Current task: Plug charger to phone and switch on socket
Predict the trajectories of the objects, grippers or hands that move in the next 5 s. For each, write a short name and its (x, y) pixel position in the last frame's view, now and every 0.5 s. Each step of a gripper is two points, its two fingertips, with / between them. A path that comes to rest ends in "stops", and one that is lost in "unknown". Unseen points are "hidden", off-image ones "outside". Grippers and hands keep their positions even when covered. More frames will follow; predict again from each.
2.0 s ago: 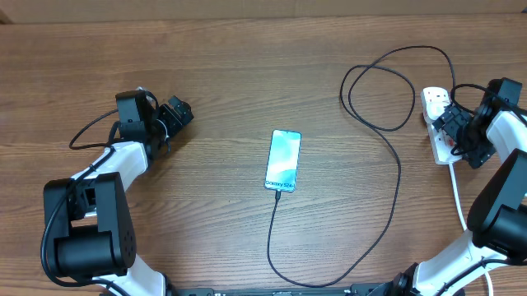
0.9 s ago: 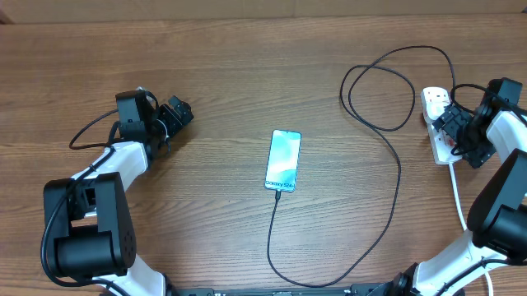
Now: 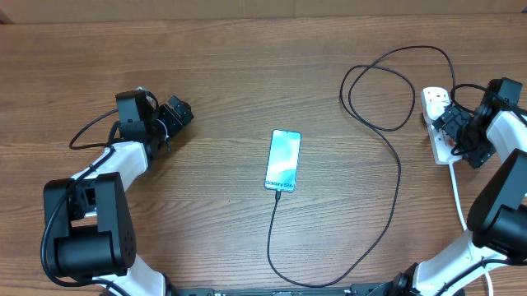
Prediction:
robot's left gripper: (165, 128)/(188, 106) (165, 130)/(189, 108) (168, 133)/(192, 111) (168, 108)/(194, 88) (161, 97)/(189, 78) (156, 92)/(185, 73) (150, 147)/(181, 124) (155, 175)/(184, 154) (156, 179)/(186, 160) (159, 181)/(193, 168) (160, 189)/(193, 177)

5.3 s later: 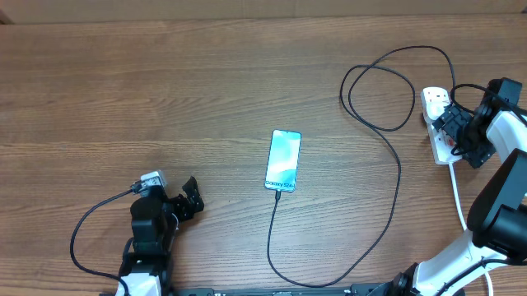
robot's left gripper: (159, 191)/(193, 181) (158, 200)/(194, 191) (152, 189)/(190, 184) (140, 174)/(183, 173) stops

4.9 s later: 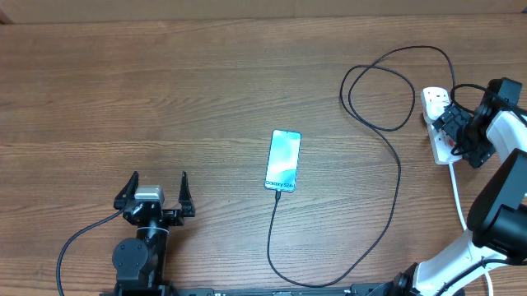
robot's right gripper: (437, 127)/(464, 154) (437, 127)/(464, 154) (437, 127)/(464, 154) (437, 126)/(464, 154) (437, 127)/(464, 154) (438, 126)/(465, 153) (470, 89)/(500, 120) (472, 84)/(504, 115) (452, 72)/(488, 99) (402, 84)/(442, 104) (384, 134)/(421, 152)

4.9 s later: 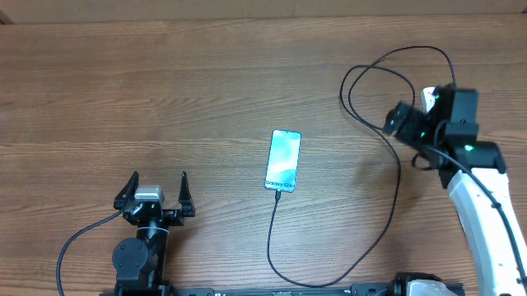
robot's right gripper: (388, 120)/(425, 139) (372, 160)/(406, 177) (369, 162)/(401, 177) (370, 157)/(401, 170) (368, 170)/(399, 182) (368, 180)/(399, 192) (370, 182)/(401, 194) (357, 176)/(392, 177) (362, 170)/(400, 166) (366, 169)/(404, 165) (367, 169)/(406, 165)

